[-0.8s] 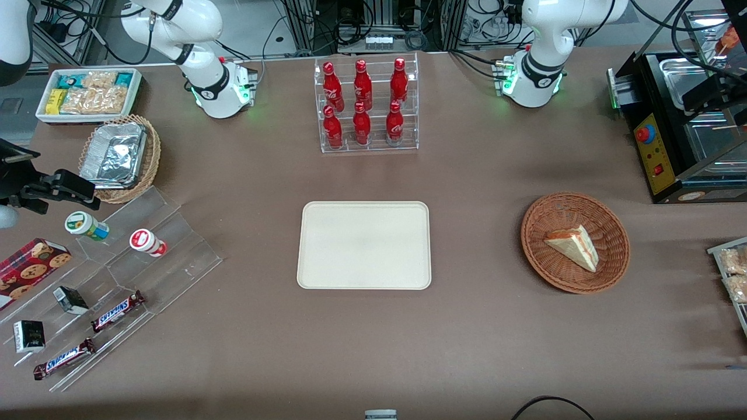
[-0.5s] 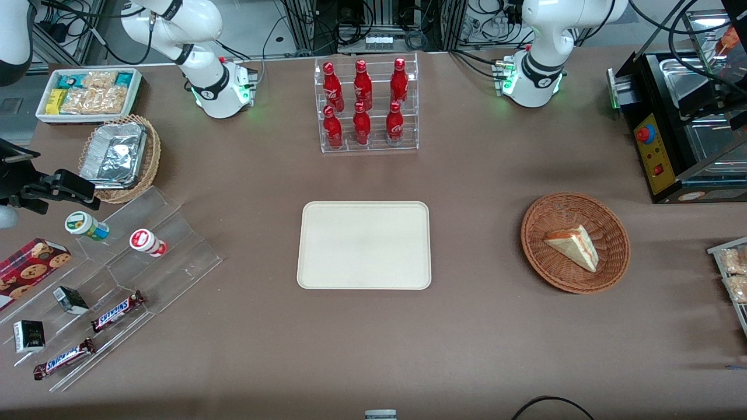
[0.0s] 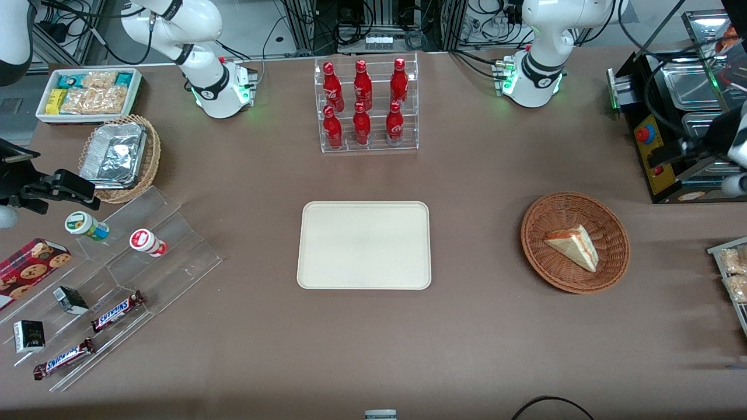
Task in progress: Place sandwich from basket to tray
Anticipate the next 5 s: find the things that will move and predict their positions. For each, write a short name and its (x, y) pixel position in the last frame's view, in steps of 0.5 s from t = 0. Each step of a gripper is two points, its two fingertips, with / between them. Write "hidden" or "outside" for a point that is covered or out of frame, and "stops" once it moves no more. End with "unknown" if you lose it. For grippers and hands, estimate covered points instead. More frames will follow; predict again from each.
triangular sandwich: (574, 246) (574, 246) (574, 246) (574, 246) (574, 246) (574, 246) (574, 246) (571, 245) (571, 230) (527, 220) (480, 224)
gripper: (650, 164)/(695, 155) (627, 200)/(661, 181) (604, 238)/(628, 211) (586, 252)/(604, 224) (579, 252)/(594, 224) (574, 249)/(586, 222) (573, 246)/(582, 224) (573, 241)/(576, 234) (572, 222)/(575, 217) (528, 210)/(532, 206) (474, 201)/(479, 198)

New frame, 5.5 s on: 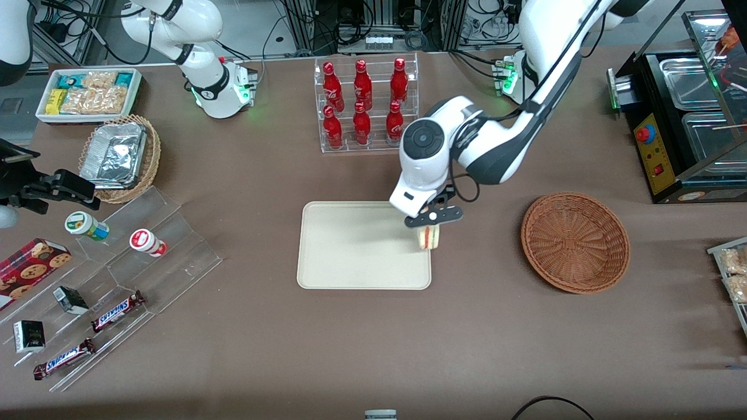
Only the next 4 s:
triangular sandwich: (428, 230) (420, 234) (411, 239) stops
gripper: (424, 209)/(430, 207) (406, 215)/(412, 215) (405, 224)/(411, 223) (401, 229)/(415, 228) (396, 229)/(429, 222) (428, 216)/(465, 201) (477, 195)/(517, 178) (532, 171)/(576, 156) (588, 149)/(634, 137)

